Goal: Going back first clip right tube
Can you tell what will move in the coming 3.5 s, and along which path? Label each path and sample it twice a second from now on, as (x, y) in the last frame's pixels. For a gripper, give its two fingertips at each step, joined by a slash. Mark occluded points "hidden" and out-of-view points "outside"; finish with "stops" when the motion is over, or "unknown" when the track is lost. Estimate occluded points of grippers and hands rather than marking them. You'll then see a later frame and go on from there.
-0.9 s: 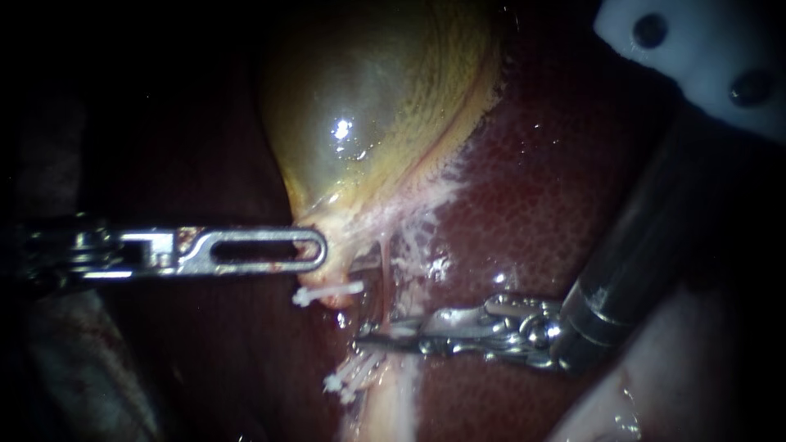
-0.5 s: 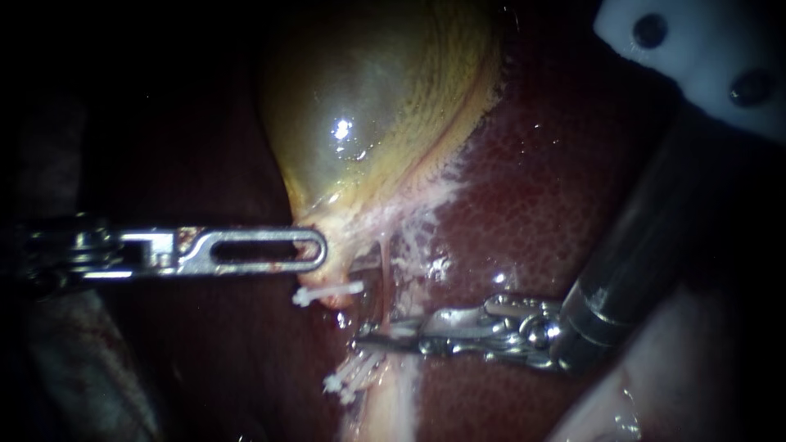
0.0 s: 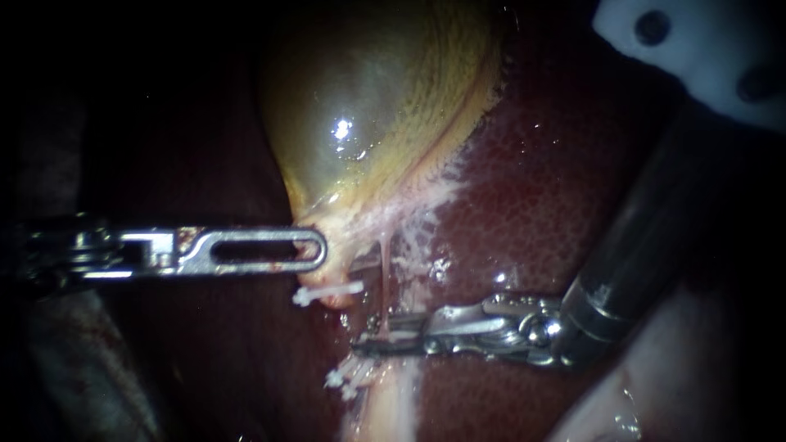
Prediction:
white surgical clip: (386, 336) (395, 334) (393, 335) (395, 334) (397, 334) (402, 335) (410, 333) (413, 331)
yellow-green gallbladder: (376, 118) (376, 118) (376, 118) (376, 118) (376, 118) (381, 118) (392, 115) (394, 114)
left gripper: (327, 248)/(322, 253) (327, 248)/(322, 253) (328, 248)/(323, 253) (328, 248)/(323, 253) (329, 249)/(324, 254) (339, 252)/(334, 257) (368, 255)/(362, 259) (375, 252)/(368, 257)
right gripper: (361, 336)/(351, 349) (367, 341)/(365, 355) (370, 309)/(357, 354) (403, 290)/(392, 338) (461, 249)/(448, 304) (474, 239)/(462, 300) stops

